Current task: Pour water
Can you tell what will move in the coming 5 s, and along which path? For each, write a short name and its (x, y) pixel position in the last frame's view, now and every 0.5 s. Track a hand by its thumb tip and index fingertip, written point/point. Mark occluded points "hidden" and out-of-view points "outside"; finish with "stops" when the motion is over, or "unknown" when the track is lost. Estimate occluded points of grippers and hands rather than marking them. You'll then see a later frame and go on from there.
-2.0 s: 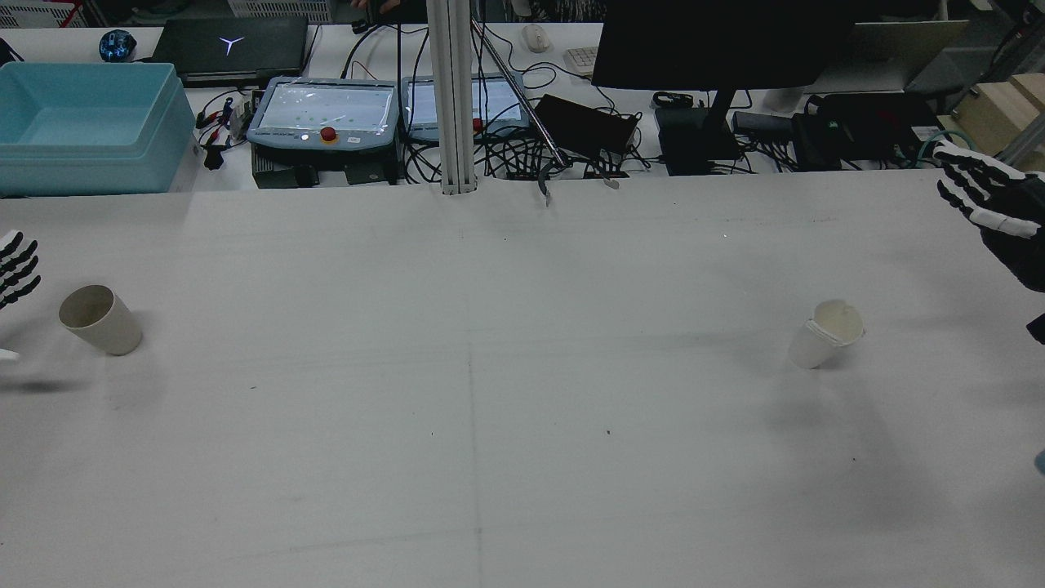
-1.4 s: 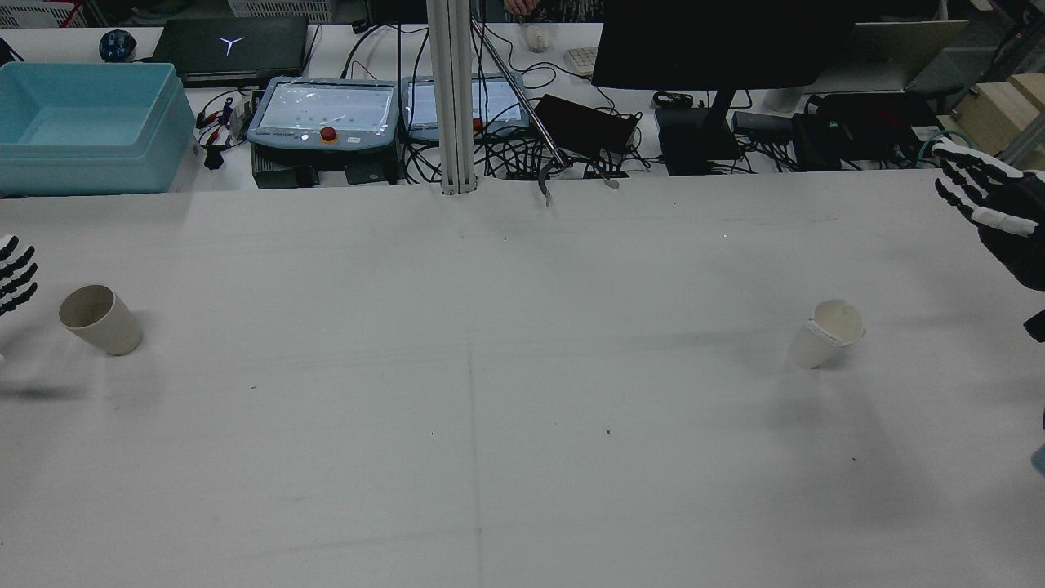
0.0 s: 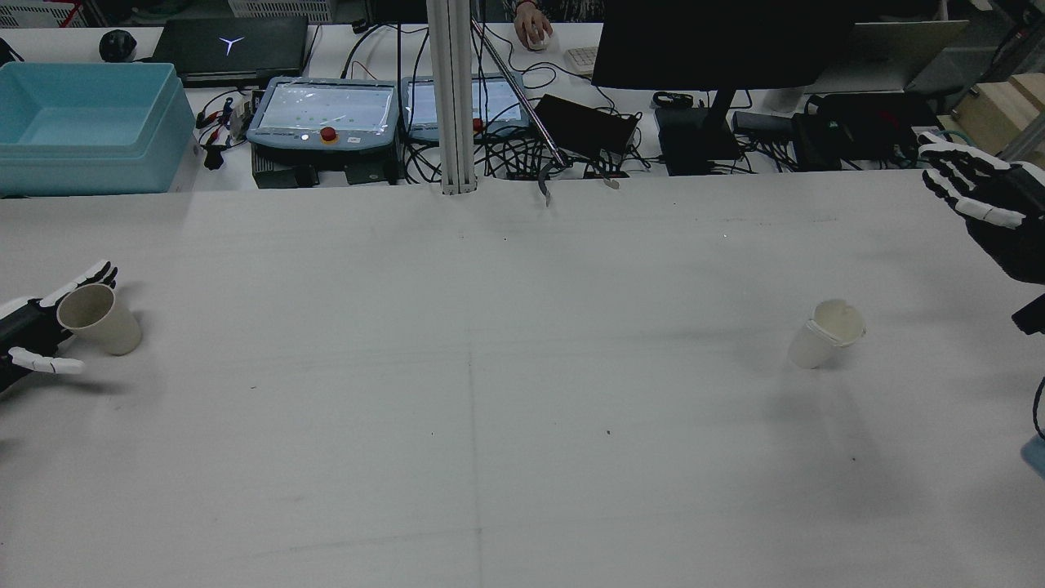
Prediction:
beige paper cup: (101, 320) (103, 317) (111, 314) (111, 314) (111, 312) (108, 298) (104, 286) (87, 286) (67, 286) (51, 295) (35, 302)
left robot hand: (83, 367)/(108, 261) (116, 356)/(122, 251) (133, 348)/(139, 243) (135, 345)/(144, 240) (140, 342)/(142, 290) (138, 323)/(138, 274) (134, 307)/(133, 261) (118, 305)/(116, 260) (100, 306)/(97, 260) (83, 313)/(81, 267) (65, 321)/(63, 275)
right robot hand: (957, 204)/(919, 147) (959, 203)/(923, 142) (972, 207)/(929, 144) (973, 206)/(932, 144) (982, 206)/(943, 142) (968, 214)/(936, 149) (952, 224)/(926, 157) (909, 304)/(875, 219) (881, 347)/(858, 257) (870, 356)/(849, 265) (845, 365)/(824, 274)

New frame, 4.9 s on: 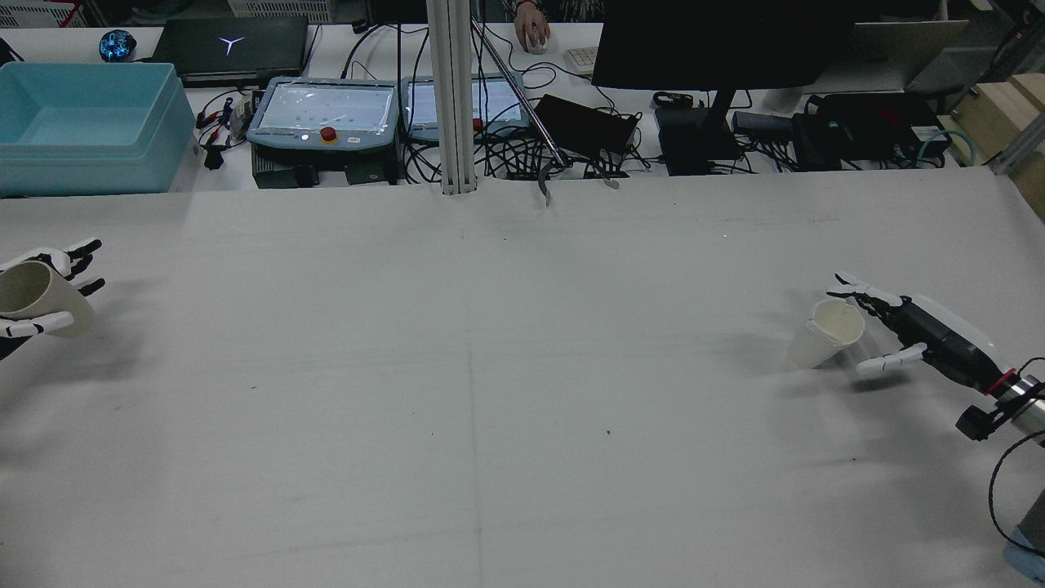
beige paper cup: (41, 299) (11, 312) (5, 318) (35, 296) (176, 298) (321, 301) (465, 304) (490, 296) (465, 284) (331, 261) (153, 242)
white paper cup: (826, 333) (815, 328) (792, 319) (793, 267) (707, 239) (618, 213) (529, 186) (534, 225) (619, 160) (899, 48) (970, 116)
left robot hand: (72, 319)/(70, 273) (39, 332)/(35, 283) (32, 336)/(27, 289) (66, 319)/(61, 267) (205, 325)/(203, 271) (348, 331)/(349, 276) (492, 338)/(495, 281) (514, 332)/(519, 271) (489, 318)/(495, 263) (357, 289)/(363, 237) (176, 271)/(181, 216)
right robot hand: (857, 367)/(836, 274) (798, 356)/(782, 273) (775, 352)/(773, 274) (780, 296)/(758, 254) (701, 276)/(670, 224) (620, 258)/(580, 193) (538, 240)/(489, 162) (545, 271)/(500, 199) (618, 211)/(578, 141) (855, 102)/(833, 39) (940, 152)/(914, 113)

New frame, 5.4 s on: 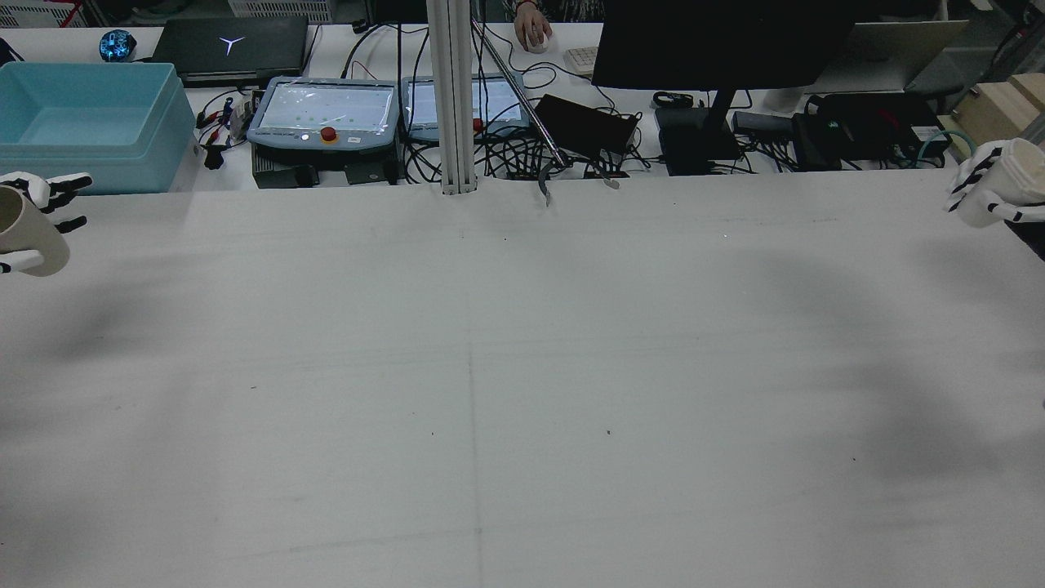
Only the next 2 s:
beige paper cup: (21, 229) hidden hidden hidden (3, 377)
white paper cup: (1003, 181) (997, 218) (996, 214) (951, 233) (900, 254)
left robot hand: (41, 258)/(44, 201) outside outside outside (0, 402)/(29, 335)
right robot hand: (988, 203)/(957, 183) (981, 234)/(947, 192) (983, 226)/(966, 157) (1003, 218)/(973, 142) (1024, 211)/(979, 128)
human hand: (552, 33)/(539, 44) outside (374, 21)/(351, 21) (370, 23)/(348, 23) (367, 26)/(345, 24)

